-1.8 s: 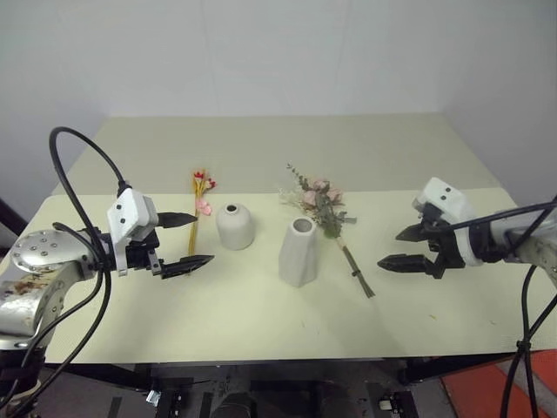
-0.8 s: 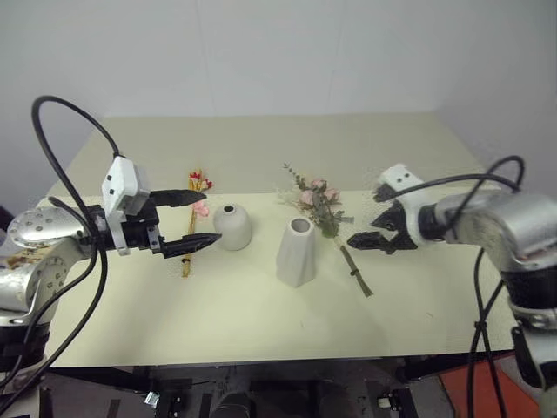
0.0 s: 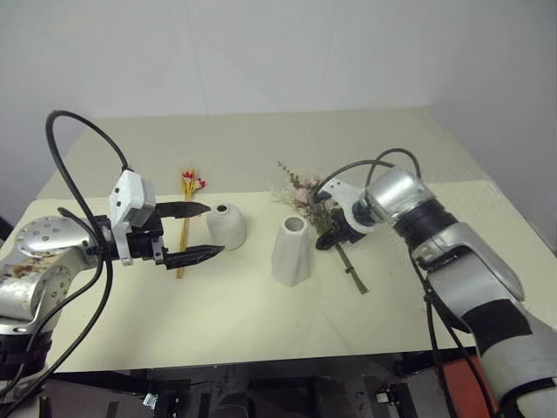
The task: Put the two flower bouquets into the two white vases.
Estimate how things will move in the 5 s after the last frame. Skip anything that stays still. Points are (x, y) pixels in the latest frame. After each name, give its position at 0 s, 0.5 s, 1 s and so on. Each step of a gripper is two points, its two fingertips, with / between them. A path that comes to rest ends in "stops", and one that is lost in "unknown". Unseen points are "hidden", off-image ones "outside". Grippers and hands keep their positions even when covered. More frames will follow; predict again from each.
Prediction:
pink rose bouquet: (325, 216) (320, 206) (369, 115) (361, 62) (317, 69) (310, 81) (305, 99) (292, 129) (288, 148) (294, 155) (294, 155)
left gripper: (211, 208)/(225, 247) (210, 212)/(223, 251) (215, 212)/(223, 249) (220, 209)/(226, 247) (221, 209)/(226, 247) (220, 209)/(225, 247) (220, 209)/(225, 246) (218, 211)/(224, 249) (197, 209)/(213, 238) (165, 204)/(195, 219) (183, 215)/(208, 222)
right gripper: (336, 228)/(316, 246) (335, 225)/(325, 234) (357, 148)/(352, 153) (330, 109)/(324, 113) (292, 126)/(284, 131) (289, 147)/(281, 151) (291, 166)/(282, 170) (291, 192)/(276, 200) (314, 209)/(296, 229) (352, 219)/(338, 253) (359, 196)/(348, 230)

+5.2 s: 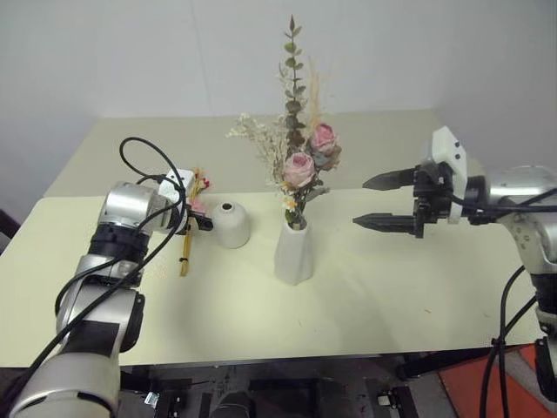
wheat and red flower bouquet: (192, 215) (192, 215) (178, 190) (150, 49) (212, 64) (223, 79) (226, 94) (229, 100) (228, 105) (228, 114) (228, 115)
left gripper: (188, 218)/(213, 226) (193, 225)/(201, 228) (182, 207)/(185, 209) (163, 77)/(166, 81) (216, 104)/(222, 106) (224, 121)/(230, 124) (224, 134)/(231, 137) (227, 138)/(234, 141) (226, 142)/(233, 145) (225, 151)/(232, 154) (225, 153)/(232, 155)
right gripper: (362, 185)/(352, 220) (363, 183)/(354, 219) (368, 188)/(359, 220) (360, 181)/(348, 210) (357, 185)/(343, 214) (358, 188)/(344, 217) (360, 190)/(346, 218) (361, 193)/(347, 220) (363, 193)/(349, 221) stops

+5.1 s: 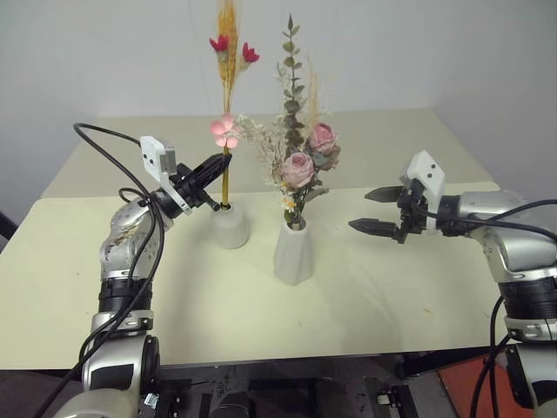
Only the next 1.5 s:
wheat and red flower bouquet: (228, 115) (234, 126) (236, 127) (246, 142)
left gripper: (225, 152)/(232, 155) (228, 162)/(236, 165) (231, 161)/(238, 163) (206, 190)/(225, 204)

